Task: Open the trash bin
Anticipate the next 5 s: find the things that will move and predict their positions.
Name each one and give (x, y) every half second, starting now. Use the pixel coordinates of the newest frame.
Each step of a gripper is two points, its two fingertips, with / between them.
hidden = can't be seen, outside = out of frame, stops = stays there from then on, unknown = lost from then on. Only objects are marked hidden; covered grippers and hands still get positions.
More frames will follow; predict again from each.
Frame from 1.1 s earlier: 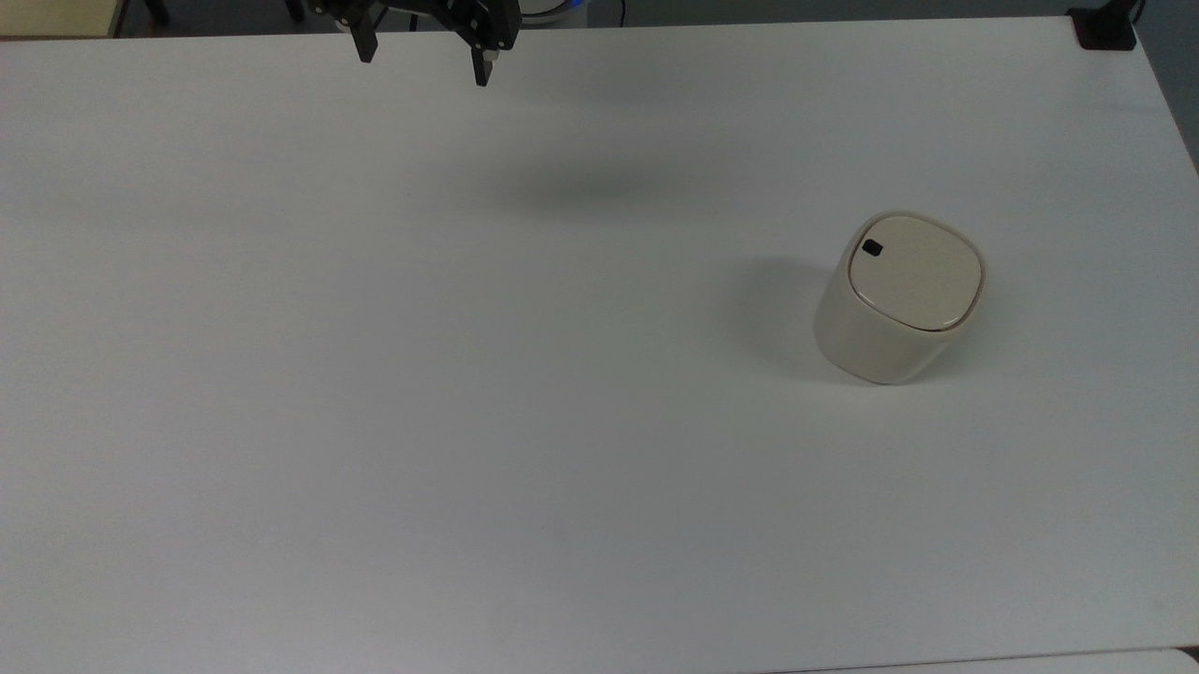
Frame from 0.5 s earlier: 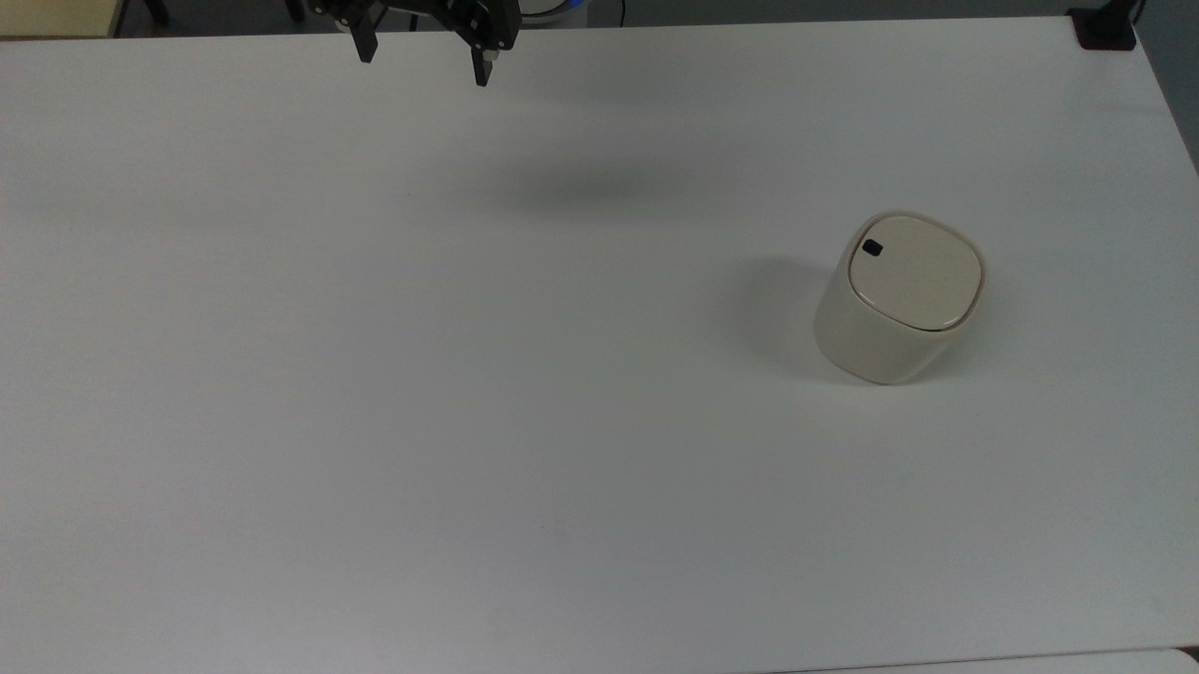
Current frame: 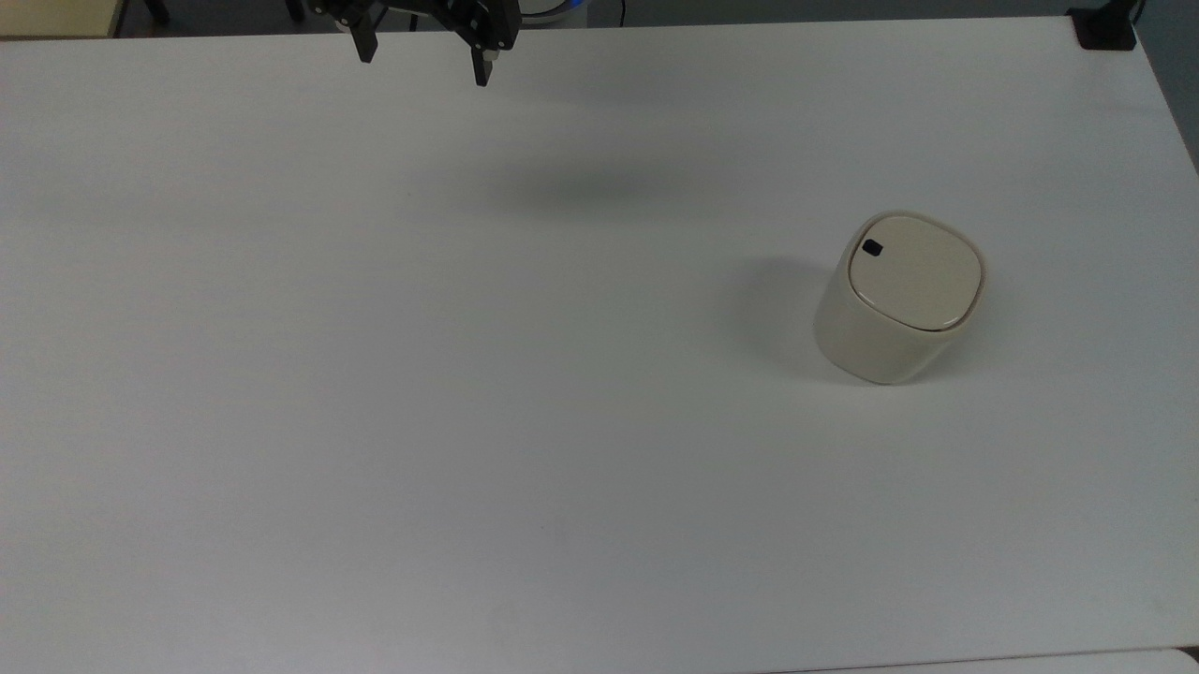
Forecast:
gripper: (377, 55)/(480, 75) (377, 55)/(480, 76) (377, 56)/(480, 76) (377, 57)/(481, 77) (377, 68)/(480, 88) (382, 89)/(483, 109) (385, 103)/(486, 118) (427, 125)/(478, 123) (567, 134)/(574, 130) (697, 171)/(697, 171) (785, 218)/(786, 217)

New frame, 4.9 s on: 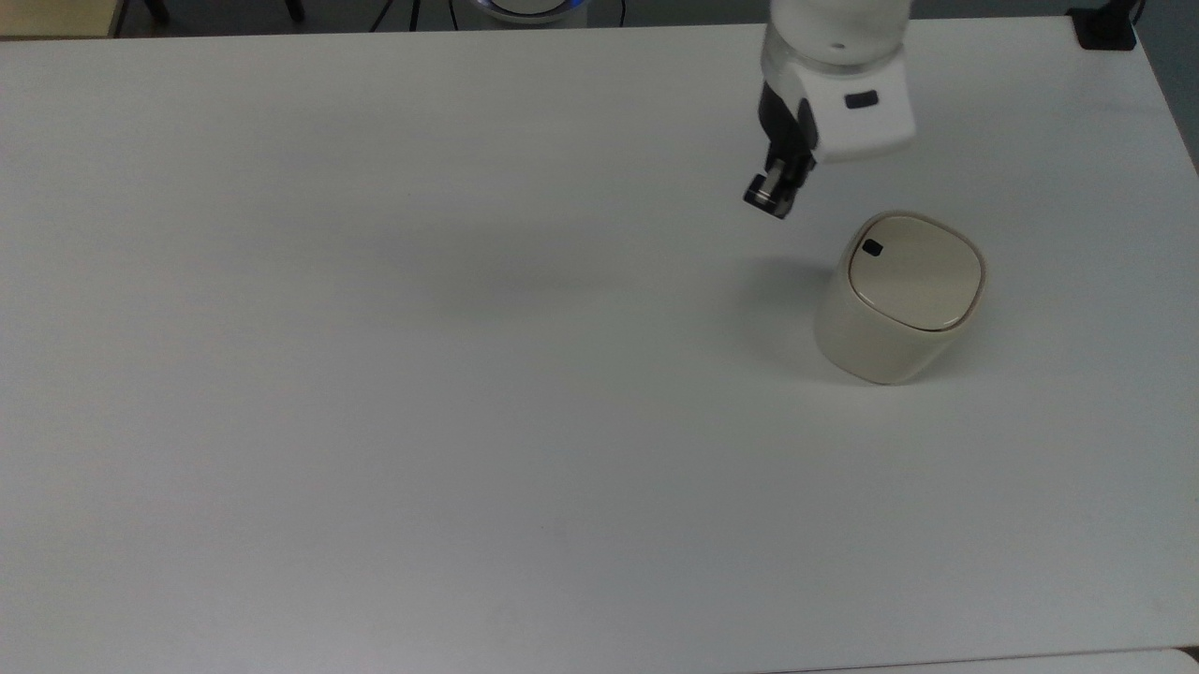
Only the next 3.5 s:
beige trash bin lid: (916, 271) (916, 271) (916, 271) (916, 273) (937, 270) (981, 264) stops
gripper: (776, 211)/(776, 211) (852, 244)/(852, 243) (877, 253)/(877, 253) (874, 260)/(874, 260) (874, 260)/(874, 260) (845, 202)/(845, 201) (681, 75)/(683, 74) (496, 41)/(579, 36)

